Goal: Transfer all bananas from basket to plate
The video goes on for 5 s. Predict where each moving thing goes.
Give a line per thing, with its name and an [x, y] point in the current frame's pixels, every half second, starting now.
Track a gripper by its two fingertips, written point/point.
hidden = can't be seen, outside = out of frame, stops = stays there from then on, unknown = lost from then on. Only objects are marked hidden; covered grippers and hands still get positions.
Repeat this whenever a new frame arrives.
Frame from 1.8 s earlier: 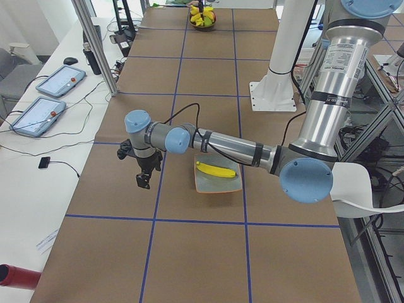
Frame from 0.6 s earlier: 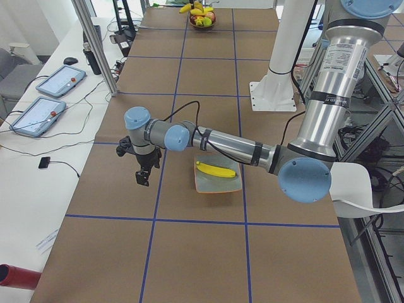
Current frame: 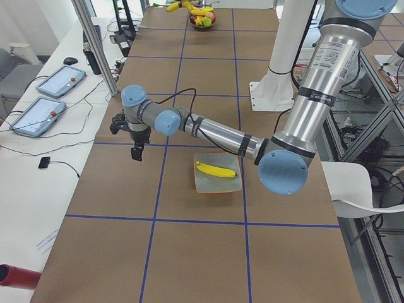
large curved yellow banana: [179, 5] [174, 13] [170, 18] [167, 17] [166, 23] [167, 32] [169, 39] [170, 43] [172, 47] stops
robot's left gripper: [140, 161]/[148, 145] [149, 129]/[152, 113] [157, 108]/[158, 92] [170, 94]/[169, 78] [179, 80]/[175, 64] [183, 71]/[178, 57] [186, 66]/[180, 52] [186, 63]/[180, 49] stops
robot's right gripper: [182, 9]/[184, 8] [177, 21]/[180, 21] [172, 21]/[175, 21] [168, 21]/[170, 21] [167, 31]/[170, 32] [168, 39]/[172, 41] [170, 45]/[174, 47] [173, 50]/[177, 52] [174, 51]/[177, 53] stops

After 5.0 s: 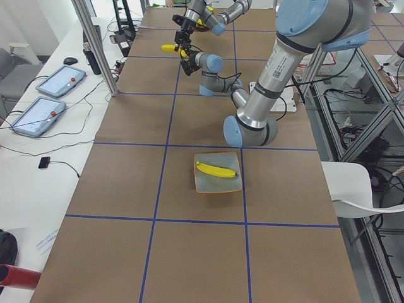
large curved yellow banana: [175, 49] [176, 50] [177, 51] [177, 51] [177, 51] [176, 51] [173, 53] [162, 67] [151, 81] [154, 102] [164, 127]
robot's left gripper: [188, 62]/[182, 49] [187, 60]/[183, 50] [186, 59]/[182, 51] [186, 59]/[183, 52] [185, 58]/[183, 53] [186, 58]/[183, 53] [182, 59]/[180, 53] [167, 71]/[164, 65] [158, 82]/[156, 75] [160, 106]/[158, 99] [167, 131]/[165, 124]
robot's right gripper: [176, 53]/[180, 55] [178, 55]/[181, 57] [178, 54]/[182, 57] [179, 55]/[182, 57] [179, 55]/[183, 57] [178, 53]/[185, 57] [176, 48]/[184, 53] [172, 39]/[180, 43] [171, 38]/[179, 41] [172, 39]/[179, 40] [175, 40]/[182, 39]

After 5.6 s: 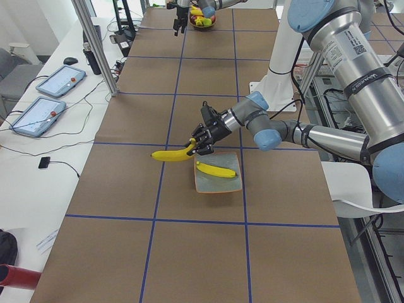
large curved yellow banana: [175, 154] [182, 160] [189, 166] [196, 173] [200, 173] [203, 172] [207, 172] [212, 176] [214, 177] stops
robot's left gripper: [186, 154]/[184, 147] [202, 165]/[201, 158] [206, 172]/[205, 165] [207, 175]/[207, 168] [210, 174]/[209, 167] [213, 176]/[213, 168] [217, 175]/[217, 167] [218, 175]/[218, 167] [219, 179]/[219, 162] [219, 169]/[219, 151] [214, 148]/[216, 131]

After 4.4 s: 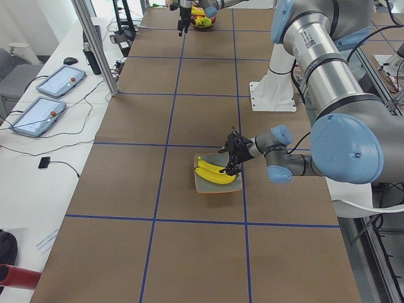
robot's left gripper: [219, 171]/[219, 154] [215, 149]/[217, 132] [197, 141]/[199, 126] [176, 133]/[180, 120] [166, 133]/[171, 120] [163, 133]/[168, 121] [160, 133]/[165, 121] [158, 130]/[163, 118] stops
robot's right gripper: [182, 38]/[187, 35] [182, 37]/[187, 34] [185, 36]/[188, 33] [189, 29]/[191, 24] [194, 15]/[195, 9] [195, 9]/[195, 3] [195, 10]/[195, 4] [193, 11]/[192, 4] [194, 11]/[193, 4] [197, 14]/[196, 7] [198, 15]/[197, 8]

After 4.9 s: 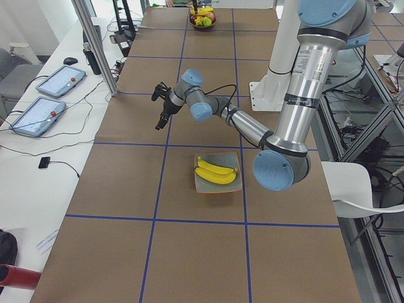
robot's left gripper: [157, 129]/[162, 117] [156, 127]/[162, 115] [156, 126]/[161, 115] [156, 126]/[161, 115] [156, 126]/[161, 114] [156, 125]/[161, 113] [156, 124]/[161, 113] [156, 124]/[161, 113] [156, 125]/[161, 113] [156, 125]/[161, 113] [153, 115]/[156, 101]
robot's right gripper: [198, 15]/[197, 8] [198, 16]/[197, 10] [198, 16]/[197, 10] [199, 16]/[198, 11] [199, 16]/[198, 11] [199, 17]/[198, 11] [198, 16]/[198, 13] [197, 15]/[196, 12] [197, 5]/[197, 2] outside outside

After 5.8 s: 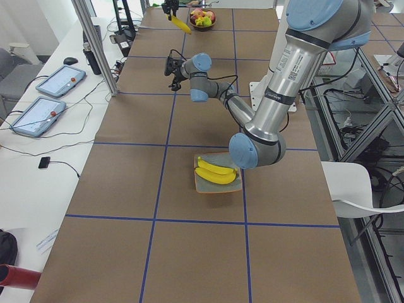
yellow banana: [181, 25] [183, 31] [185, 38] [187, 43] [189, 46] stops
robot's left gripper: [171, 87]/[173, 71] [182, 77]/[186, 61] [189, 68]/[193, 53] [189, 61]/[193, 45] [188, 62]/[192, 46] [192, 63]/[196, 48] [195, 60]/[199, 45] [196, 59]/[200, 43] [196, 59]/[200, 44] [196, 57]/[199, 45] [197, 55]/[199, 47]
robot's right gripper: [172, 22]/[176, 21] [172, 29]/[176, 27] [176, 36]/[180, 35] [181, 46]/[186, 44] stops

